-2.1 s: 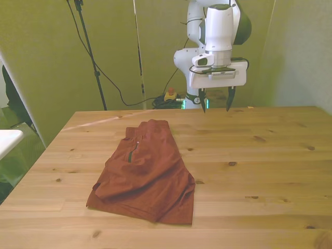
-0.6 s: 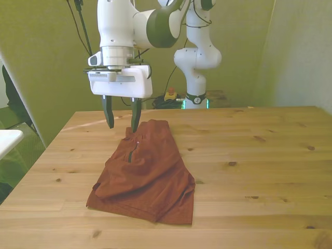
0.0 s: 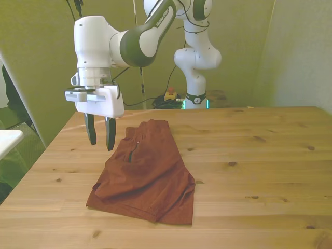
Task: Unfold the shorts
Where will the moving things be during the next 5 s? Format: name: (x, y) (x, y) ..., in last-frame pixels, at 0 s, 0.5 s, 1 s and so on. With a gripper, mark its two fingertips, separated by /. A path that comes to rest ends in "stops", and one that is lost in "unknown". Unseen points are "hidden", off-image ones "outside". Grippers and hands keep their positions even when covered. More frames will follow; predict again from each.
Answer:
rust-red shorts: (148, 178) (148, 178) (148, 178) (148, 178) (148, 178) (148, 178) (151, 178) (156, 177) (162, 177) (173, 184) (178, 186)
gripper: (94, 143)/(109, 149) (99, 162)/(113, 168) (105, 168)/(120, 175) (107, 169)/(122, 175) (109, 170)/(117, 174) (111, 172)/(113, 173) (112, 162)/(112, 162) (173, 156)/(173, 156) (244, 160)/(244, 160) (264, 176)/(264, 176) (276, 179)/(276, 179)

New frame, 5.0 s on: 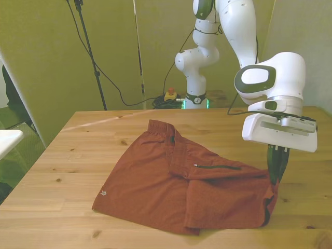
rust-red shorts: (178, 186) (183, 188) (184, 189) (184, 189) (184, 189) (184, 189) (184, 189) (184, 189) (184, 189) (187, 189) (195, 186)
gripper: (276, 179)/(276, 179) (272, 174)/(277, 175) (205, 137)/(224, 141) (157, 139)/(185, 140) (153, 156)/(179, 150) (155, 170)/(179, 163) (163, 174)/(187, 165) (168, 174)/(184, 168) (175, 173)/(180, 172) (193, 157)/(193, 157) (235, 124)/(235, 124)

